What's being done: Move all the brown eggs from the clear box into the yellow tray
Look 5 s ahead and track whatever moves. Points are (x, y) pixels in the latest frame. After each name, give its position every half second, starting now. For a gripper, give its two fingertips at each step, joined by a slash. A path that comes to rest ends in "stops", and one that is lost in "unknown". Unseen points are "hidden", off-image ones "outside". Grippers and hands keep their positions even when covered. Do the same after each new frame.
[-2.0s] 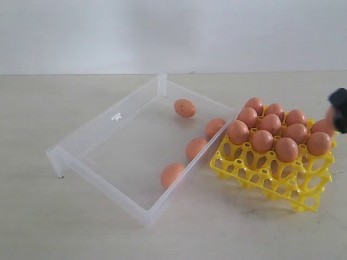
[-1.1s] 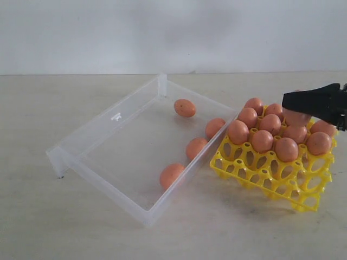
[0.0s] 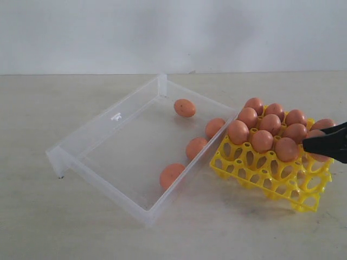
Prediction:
brown egg: (318, 146) (315, 147) (315, 150) (318, 154) stops
robot's right gripper: (304, 143)/(312, 136) (302, 141)/(311, 135) (300, 144)/(310, 139) (298, 143)/(311, 136) (326, 60)/(336, 70) outside (274, 9)/(274, 9) (183, 74)/(183, 74) (169, 146)/(172, 136) (177, 147)/(181, 128) (183, 141)/(191, 124)

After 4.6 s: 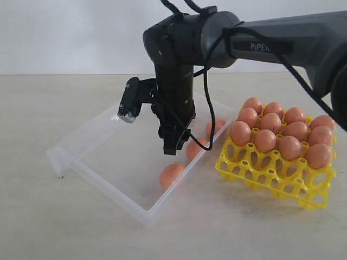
brown egg: (197, 149) (197, 148) (198, 147) (199, 146) (199, 143) (206, 133) (240, 106) (274, 79) (295, 66) (263, 104) (241, 120)
robot's right gripper: (176, 147)/(179, 127) (183, 143)/(192, 127) (192, 154)/(201, 139) (189, 144)/(198, 129) (191, 154)/(202, 142) (182, 132)/(195, 121) (151, 48)/(173, 49) (268, 47)/(281, 61) (270, 71)/(277, 75) (231, 130)/(246, 122) (228, 114)/(243, 106)

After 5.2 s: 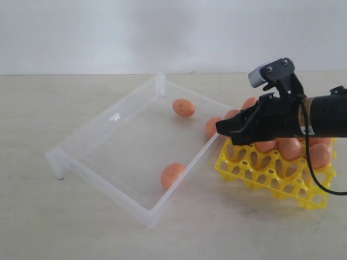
brown egg: (234, 121) (232, 142) (233, 142) (232, 142) (232, 144) (232, 144) (232, 144) (232, 144) (232, 144) (233, 144) (237, 147)
brown egg: (174, 176) (174, 176) (174, 176) (174, 176) (174, 176) (174, 176) (174, 176) (174, 176) (174, 176) (176, 179) (184, 189)
clear plastic box: (145, 147) (145, 147) (145, 147) (145, 147) (145, 147) (145, 147) (145, 147) (145, 147) (145, 147) (146, 150) (152, 160)
robot's right gripper: (218, 127)/(232, 119) (216, 148)/(228, 140) (219, 147)/(232, 138) (218, 145)/(234, 135) (217, 138)/(235, 128) (196, 63)/(210, 60) (107, 69)/(107, 69) (172, 127)/(172, 127) (148, 159)/(162, 151) (150, 169)/(180, 161) (157, 190)/(188, 182)

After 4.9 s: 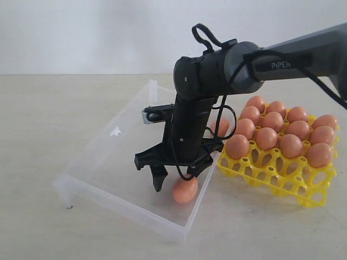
brown egg: (185, 189) (181, 190) (182, 190) (183, 190) (185, 197) (182, 200) (183, 200) (185, 198) (179, 201) (181, 198) (186, 196)
brown egg: hidden (198, 135) (199, 137) (199, 141) (209, 147) (208, 153) (208, 153) (210, 151) stops
robot's right gripper: (157, 189)/(188, 181) (151, 190)/(182, 181) (138, 171)/(168, 160) (159, 175)/(191, 164) (160, 199)/(192, 191) (165, 199)/(184, 194) (160, 201)/(186, 193) (154, 203)/(191, 192) (163, 200)/(185, 194) (148, 194)/(181, 186) (157, 202)/(192, 188)

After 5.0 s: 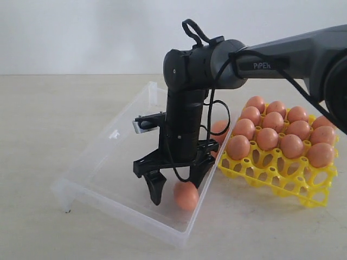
brown egg: (238, 147) (239, 148) (240, 149) (240, 149) (240, 149) (240, 149) (240, 149) (240, 149) (243, 151) stops
brown egg: (186, 196) (190, 199) (191, 201) (192, 200) (192, 200) (192, 200) (192, 200) (192, 200) (198, 209) (200, 212) (191, 196)
brown egg: (209, 151) (211, 151) (213, 153) (212, 152) (212, 152) (212, 152) (212, 152) (212, 152) (215, 153) stops
clear plastic box: (151, 163) (153, 164) (154, 165) (154, 165) (153, 165) (153, 165) (153, 165) (153, 165) (156, 170) (158, 172) (159, 172)
robot's right gripper: (157, 202)/(192, 188) (172, 197)/(195, 188) (180, 193)/(184, 191) (174, 206)/(188, 185) (154, 179)/(175, 163) (131, 164)/(164, 163) (119, 114)/(154, 110) (175, 186)/(208, 174) (175, 207)/(207, 195) (182, 216)/(205, 208) (183, 217)/(202, 207)

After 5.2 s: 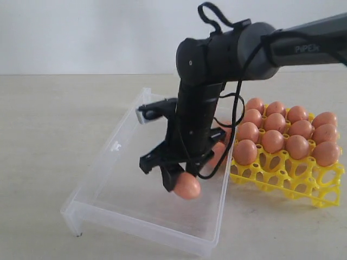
brown egg: (185, 185) (159, 107) (276, 76) (310, 68) (262, 94) (266, 125) (269, 157) (270, 156) (271, 158) stops
robot's right gripper: (170, 192)/(189, 182) (141, 104)/(163, 98) (263, 54)/(289, 57) (307, 48)/(328, 56) (257, 76)/(263, 80) (261, 129)/(269, 120) (258, 152)/(265, 142) (255, 147)/(263, 138) (248, 122)/(258, 115) outside/(289, 6) (163, 26)/(180, 15)

